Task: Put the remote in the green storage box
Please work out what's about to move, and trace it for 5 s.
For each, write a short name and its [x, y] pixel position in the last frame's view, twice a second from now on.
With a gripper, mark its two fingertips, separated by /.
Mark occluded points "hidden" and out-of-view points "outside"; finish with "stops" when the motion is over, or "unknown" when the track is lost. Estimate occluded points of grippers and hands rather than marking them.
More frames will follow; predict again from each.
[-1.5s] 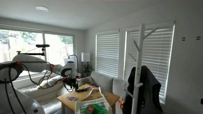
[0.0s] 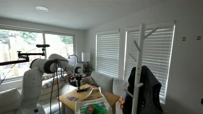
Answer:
black remote control: [82, 90] [82, 90] [82, 90] [82, 90] [83, 90] [86, 90] [88, 95] [90, 96] [90, 99] [90, 102] [91, 104]
robot gripper: [79, 90]/[79, 88] [79, 90]/[80, 88] [80, 91]/[81, 88] [80, 91]/[81, 89] [81, 91]/[82, 89] [84, 92]/[85, 90] [86, 96]/[87, 94] [87, 97]/[89, 95] [87, 100]/[89, 98] [87, 103]/[89, 101] [87, 105]/[90, 103]

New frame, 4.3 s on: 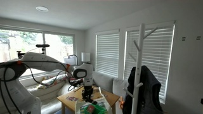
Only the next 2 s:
black remote control: [90, 101] [91, 104] [91, 106] [92, 109] [92, 111]
robot gripper: [87, 102]/[89, 100] [87, 104]/[90, 102] [87, 107]/[90, 105] [88, 109]/[92, 106] [87, 108]/[94, 104]

